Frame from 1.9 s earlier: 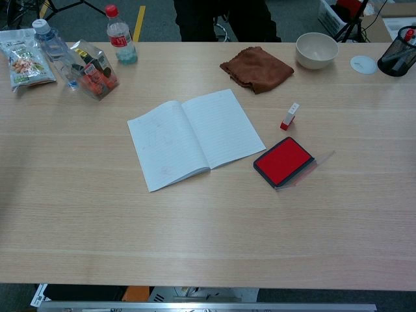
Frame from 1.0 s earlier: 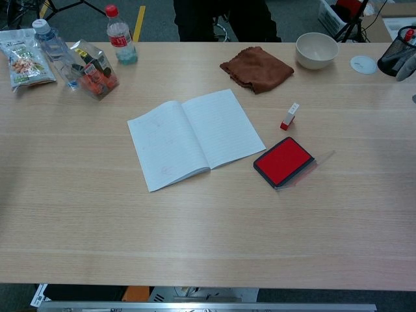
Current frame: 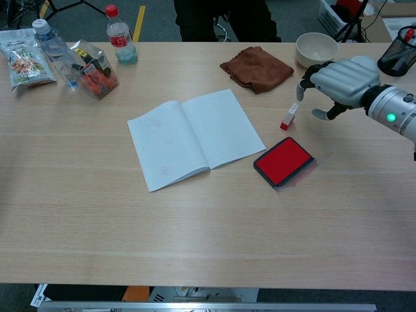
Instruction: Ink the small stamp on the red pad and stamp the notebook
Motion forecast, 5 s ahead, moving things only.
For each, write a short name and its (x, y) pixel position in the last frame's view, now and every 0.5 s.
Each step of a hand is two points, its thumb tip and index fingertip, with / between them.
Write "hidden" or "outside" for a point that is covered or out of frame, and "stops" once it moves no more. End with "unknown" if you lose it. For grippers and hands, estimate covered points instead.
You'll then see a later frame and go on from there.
small white and red stamp: (289, 116) (289, 116) (289, 116) (289, 115) (286, 115) (295, 131) (297, 143) (294, 147) (293, 147) (293, 147) (270, 137)
five-fingered robot hand: (314, 112)/(300, 99) (300, 114)/(286, 101) (298, 116)/(286, 104) (295, 115)/(288, 106) (292, 114)/(287, 107) (301, 130)/(295, 123) (302, 142)/(296, 135) (298, 145)/(292, 139) (298, 146)/(291, 139) (297, 146)/(291, 139) (274, 137)/(267, 130)

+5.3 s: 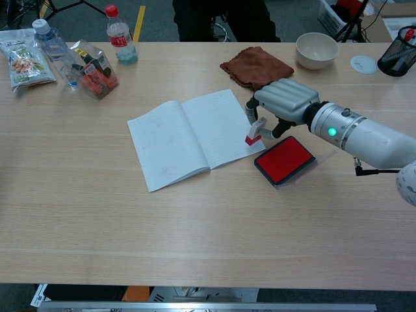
small white and red stamp: (255, 131) (249, 138) (246, 138) (245, 136) (245, 135) (248, 125) (276, 108) (297, 108) (296, 114) (295, 117) (296, 118)
five-fingered robot hand: (260, 131)/(254, 124) (253, 137)/(247, 129) (250, 138)/(242, 131) (249, 138)/(242, 130) (249, 137)/(241, 130) (251, 127)/(244, 118) (280, 110)/(274, 101) (300, 110)/(295, 101) (299, 115)/(294, 106) (298, 119)/(294, 110) (299, 119)/(293, 109)

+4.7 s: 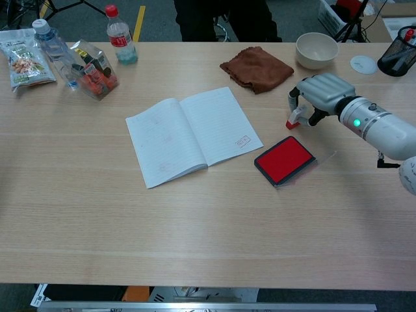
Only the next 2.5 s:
five-fingered robot hand: (299, 120)/(294, 111) (299, 119)/(292, 108) (316, 109)/(309, 90) (355, 95)/(347, 74) (398, 83)/(389, 64) outside

